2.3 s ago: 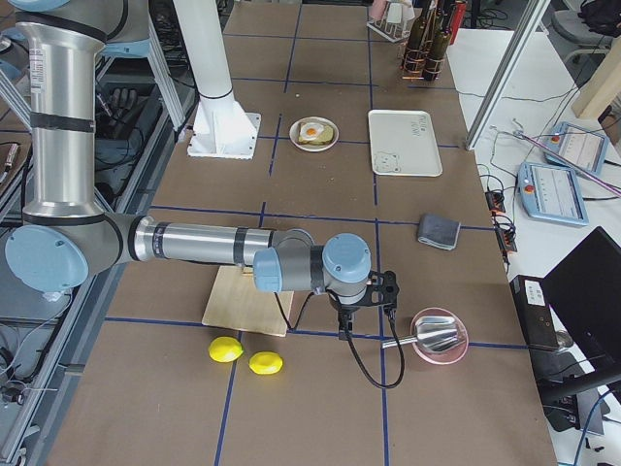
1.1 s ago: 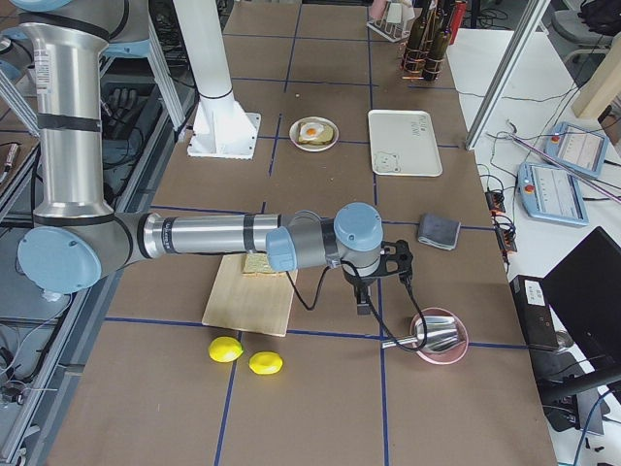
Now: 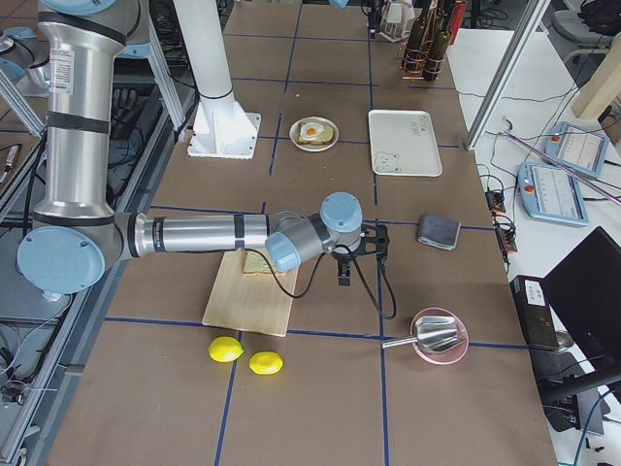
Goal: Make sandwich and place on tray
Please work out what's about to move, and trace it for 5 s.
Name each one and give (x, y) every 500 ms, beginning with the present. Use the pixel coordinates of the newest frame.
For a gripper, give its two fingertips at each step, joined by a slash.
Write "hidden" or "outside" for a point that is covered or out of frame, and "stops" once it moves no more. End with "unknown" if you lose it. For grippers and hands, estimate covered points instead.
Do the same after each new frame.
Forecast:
bread slice: (268, 261) (268, 261) (268, 261) (268, 261) (268, 261) (268, 260) (268, 259) (268, 257) (291, 223) (319, 184) (319, 160)
robot's left gripper: (375, 34)/(371, 39) (369, 44)/(366, 49) (365, 49)/(363, 54) stops
robot's right gripper: (347, 247)/(346, 278) (310, 244)/(305, 272) (281, 247)/(276, 273) (270, 255)/(265, 281) (267, 261)/(264, 280) (266, 266)/(264, 278) (265, 268)/(263, 278) (267, 264)/(267, 267) (282, 233)/(282, 235) (316, 189)/(316, 191) (330, 144)/(330, 145)

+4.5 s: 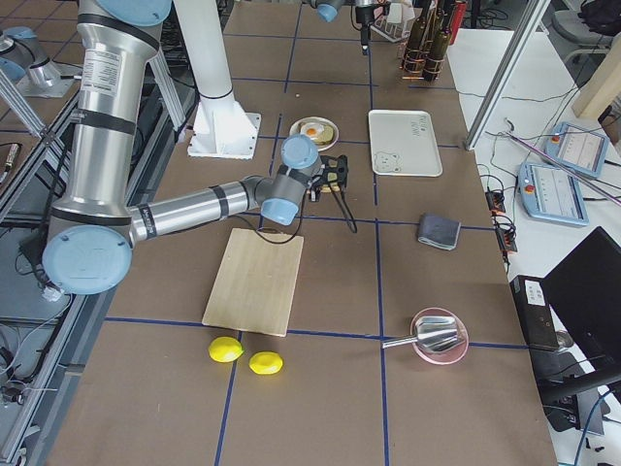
bread slice: (320, 182) (319, 158) (319, 135) (318, 125) (318, 128) stops
robot's left gripper: (365, 51)/(363, 56) (364, 54)/(362, 58) (363, 55)/(361, 59) (363, 55)/(361, 59) (363, 55)/(361, 59) (363, 55)/(361, 59) (353, 71)/(352, 76) (328, 98)/(329, 104) (315, 111)/(316, 117) (311, 116)/(311, 121) (309, 119)/(309, 123)
robot's right gripper: (318, 186)/(318, 188) (330, 142)/(330, 143) (320, 130)/(320, 131) (317, 130)/(317, 131) (316, 132)/(316, 133) (318, 126)/(317, 138) (330, 121)/(326, 141) (338, 137)/(338, 155) (344, 150)/(346, 170) stops

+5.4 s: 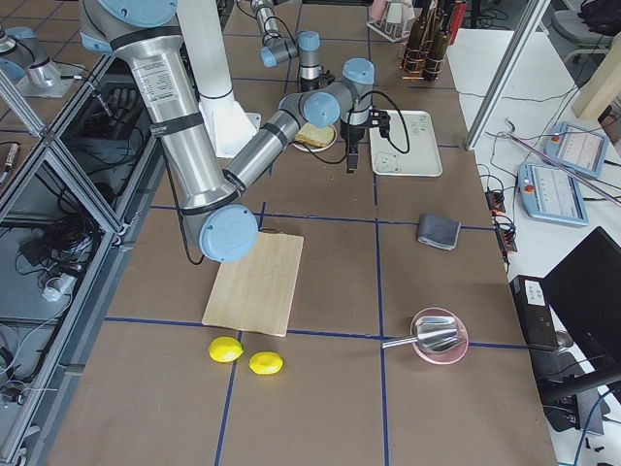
bread slice: (315, 131) (333, 120) (351, 111) (382, 116) (408, 121) (413, 128) (411, 133) stops
white plate with bread and fried egg: (312, 134) (328, 125) (345, 117) (376, 122) (403, 127) (407, 134) (405, 138) stops
robot's left gripper: (308, 121)/(308, 121) (312, 117)/(312, 117) (334, 108)/(335, 108) (363, 113)/(363, 113) (381, 120)/(381, 120) (384, 126)/(385, 126) (374, 120)/(384, 121) (370, 93)/(381, 97) (378, 49)/(379, 58) (384, 13)/(378, 23) (372, 1)/(367, 11)
robot's right gripper: (347, 152)/(349, 172) (349, 167)/(353, 187) (348, 205)/(354, 229) (343, 240)/(348, 268) (343, 249)/(345, 279) (345, 250)/(347, 280) (346, 249)/(348, 279) (346, 250)/(348, 281) (347, 263)/(347, 294) (351, 284)/(354, 317) (352, 284)/(353, 319)

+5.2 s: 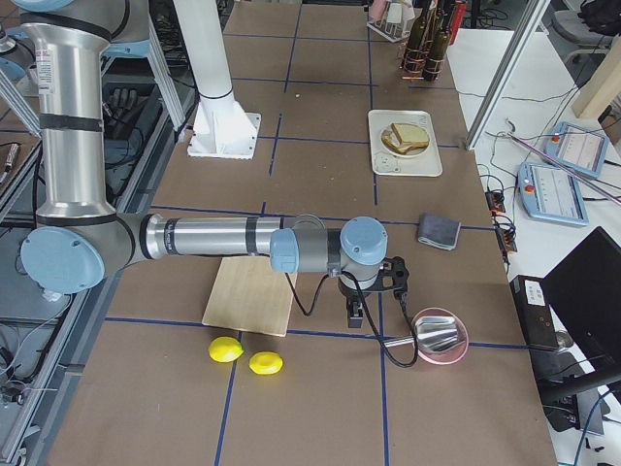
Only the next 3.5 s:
robot's left gripper: (368, 3)/(364, 12) outside/(356, 0) outside outside stops

